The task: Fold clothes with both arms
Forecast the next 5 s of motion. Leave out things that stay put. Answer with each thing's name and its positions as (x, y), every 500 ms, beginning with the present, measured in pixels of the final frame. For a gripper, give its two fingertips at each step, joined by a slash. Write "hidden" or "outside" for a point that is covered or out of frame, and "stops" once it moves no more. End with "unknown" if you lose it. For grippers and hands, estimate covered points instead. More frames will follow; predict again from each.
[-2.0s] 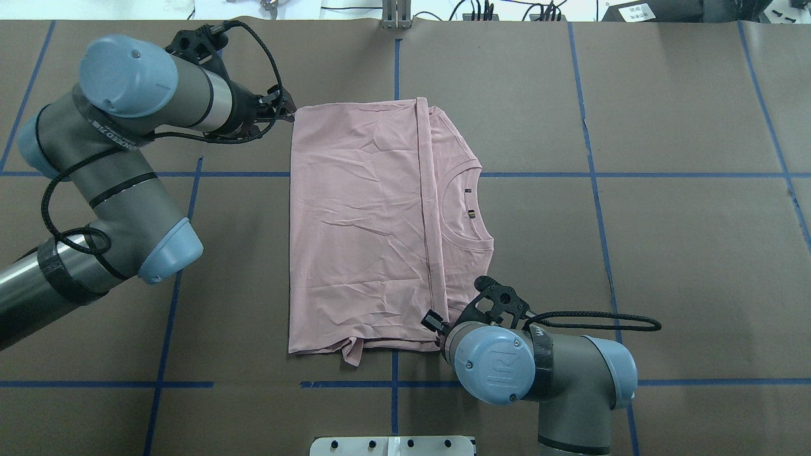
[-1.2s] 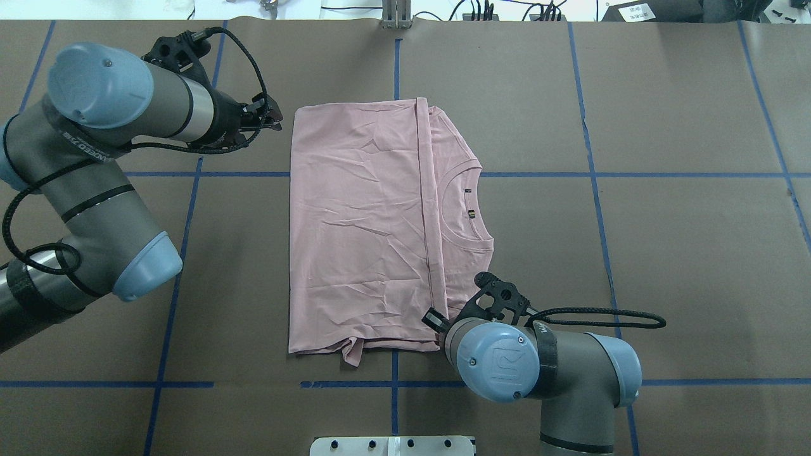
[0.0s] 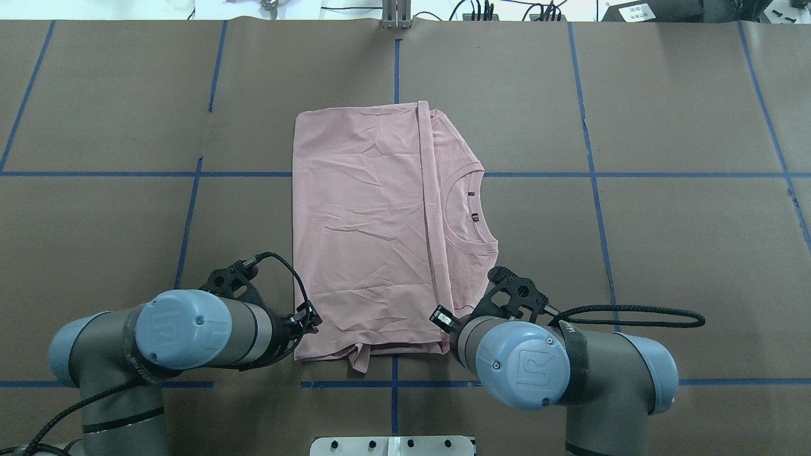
pink t-shirt: (385, 232) (385, 232) (385, 232) (385, 232) (387, 236) (399, 250) (404, 243) (403, 232) (399, 224) stops
robot's left gripper: (288, 347)/(315, 327) (292, 359)/(315, 343) (293, 366)/(313, 352) (297, 364)/(307, 357) (304, 361)/(305, 360) (291, 333)/(292, 332) (293, 225)/(294, 225) (302, 184)/(303, 184) (311, 154)/(312, 153) (274, 127)/(308, 115) (224, 112)/(264, 104)
robot's right gripper: (456, 332)/(456, 332) (456, 332)/(456, 332) (455, 331)/(455, 332) (456, 331)/(456, 331) (461, 340)/(461, 340) (492, 359)/(492, 359) (472, 242)/(472, 242) (466, 198)/(467, 198) (454, 172)/(455, 173) (460, 125)/(486, 141) (520, 109)/(560, 127)

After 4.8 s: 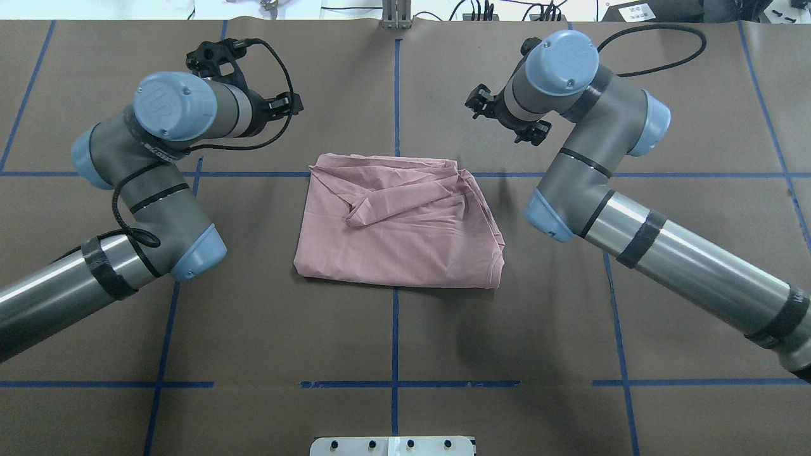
robot's left gripper: (255, 123)/(293, 110) (151, 94)/(195, 95) outside/(1, 82) outside outside outside outside outside outside outside outside
robot's right gripper: (478, 118)/(515, 140) (592, 96)/(635, 107) (750, 93)/(794, 95) outside outside outside outside outside outside outside outside

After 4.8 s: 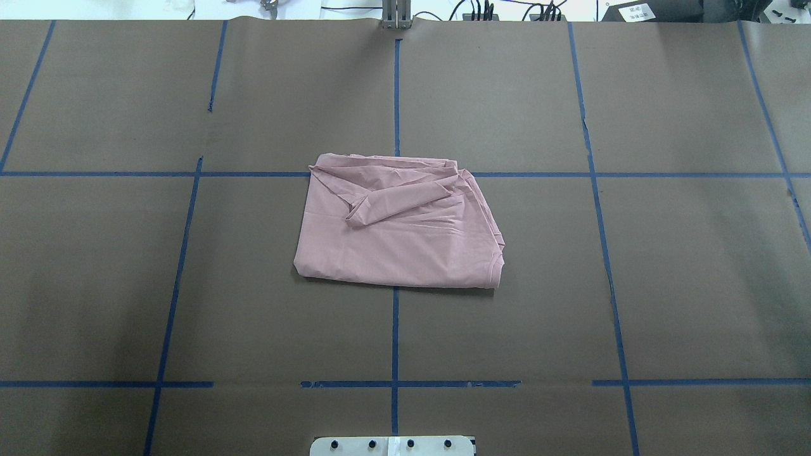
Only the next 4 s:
robot's right gripper: outside outside outside outside (797, 141)/outside stops

